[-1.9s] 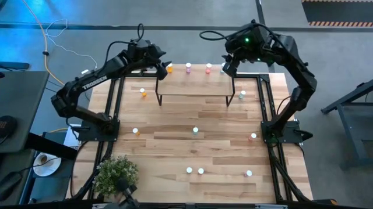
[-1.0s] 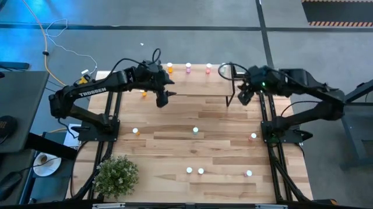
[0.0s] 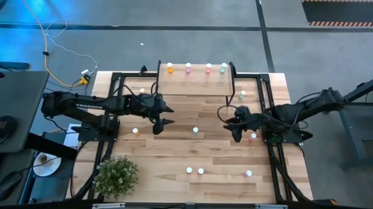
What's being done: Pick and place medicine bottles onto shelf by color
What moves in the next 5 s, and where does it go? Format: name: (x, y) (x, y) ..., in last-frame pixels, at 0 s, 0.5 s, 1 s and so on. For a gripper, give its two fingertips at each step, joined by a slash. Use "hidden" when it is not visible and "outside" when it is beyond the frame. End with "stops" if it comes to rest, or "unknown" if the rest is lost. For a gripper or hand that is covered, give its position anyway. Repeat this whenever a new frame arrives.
pink bottle with white cap: (200, 172) (200, 172) (200, 172) (200, 172) (200, 172) (200, 172) (200, 172) (200, 172) (200, 172) (200, 171) (202, 164)
robot's left gripper: (174, 113)/(174, 122) (175, 121)/(175, 130) (174, 128)/(173, 137) stops
robot's right gripper: (223, 126)/(226, 122) (221, 144)/(221, 139) (213, 152)/(212, 146) (209, 163)/(207, 154) (205, 172)/(203, 163) (204, 174)/(201, 166) (203, 175)/(201, 166) (200, 177)/(198, 169) (200, 175)/(199, 170) (199, 174)/(198, 170) (200, 168)/(199, 164)

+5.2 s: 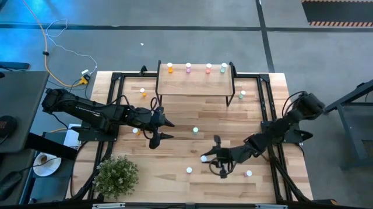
pink bottle with white cap: (203, 159) (211, 125) (219, 92) (216, 78) (210, 75) (209, 77) stops
robot's left gripper: (175, 127)/(174, 137) (174, 123)/(173, 133) (174, 114)/(174, 124) (173, 103)/(174, 113) stops
robot's right gripper: (201, 161)/(201, 157) (208, 125)/(209, 120) (217, 91)/(218, 87) (213, 78)/(214, 74) (206, 76)/(208, 74) stops

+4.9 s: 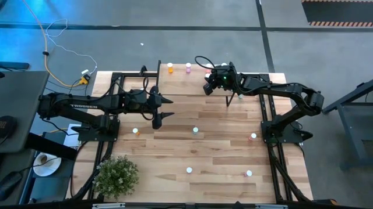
robot's left gripper: (173, 103)/(174, 113) (173, 103)/(174, 113) (173, 103)/(174, 113) (173, 103)/(174, 113) (173, 103)/(174, 113) (173, 103)/(174, 113) (173, 103)/(174, 113) (172, 104)/(174, 113) (162, 121)/(163, 130) (143, 134)/(145, 142) (137, 132)/(139, 141)
robot's right gripper: (205, 78)/(208, 76) (205, 79)/(209, 76) (204, 78)/(208, 75) (205, 77)/(209, 73) (205, 77)/(209, 73) (204, 74)/(209, 70) (207, 74)/(211, 69) (207, 90)/(210, 85) (210, 92)/(213, 87) stops

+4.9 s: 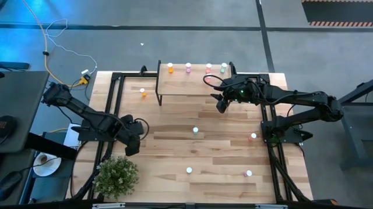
robot's left gripper: (138, 133)/(140, 142) (134, 129)/(137, 137) (134, 124)/(138, 132) (133, 124)/(138, 131) (132, 126)/(137, 133) (134, 128)/(137, 133) (134, 130)/(136, 133) (141, 130)/(143, 133) (153, 114)/(155, 118) (159, 88)/(160, 92) (162, 64)/(164, 69)

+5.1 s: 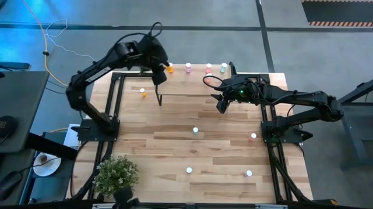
orange bottle with white cap: (166, 66) (171, 71) (170, 73) (169, 75) stops
robot's left gripper: (163, 64)/(164, 69) (168, 71)/(169, 75) (167, 75)/(168, 79) stops
robot's right gripper: (211, 94)/(214, 89) (211, 95)/(214, 89) (210, 96)/(213, 91) (212, 94)/(215, 89) (218, 91)/(221, 86) stops

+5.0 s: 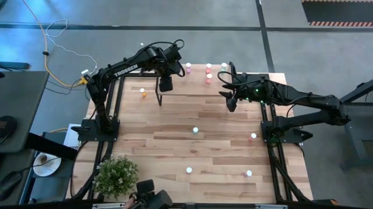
robot's left gripper: (168, 75)/(168, 80) (168, 73)/(169, 81) (168, 73)/(169, 81) (168, 73)/(169, 81) (168, 73)/(168, 82) (170, 71)/(170, 80) (172, 75)/(172, 83) (175, 88)/(175, 97) (175, 101)/(174, 110) (176, 113)/(175, 122) (170, 118)/(169, 127)
robot's right gripper: (219, 92)/(222, 86) (219, 92)/(222, 87) (219, 92)/(222, 87) (220, 92)/(223, 87) (220, 92)/(223, 87) (220, 92)/(223, 87) (220, 93)/(223, 88) (223, 92)/(226, 86) (225, 94)/(228, 89) (227, 107)/(229, 102) (220, 116)/(222, 110)

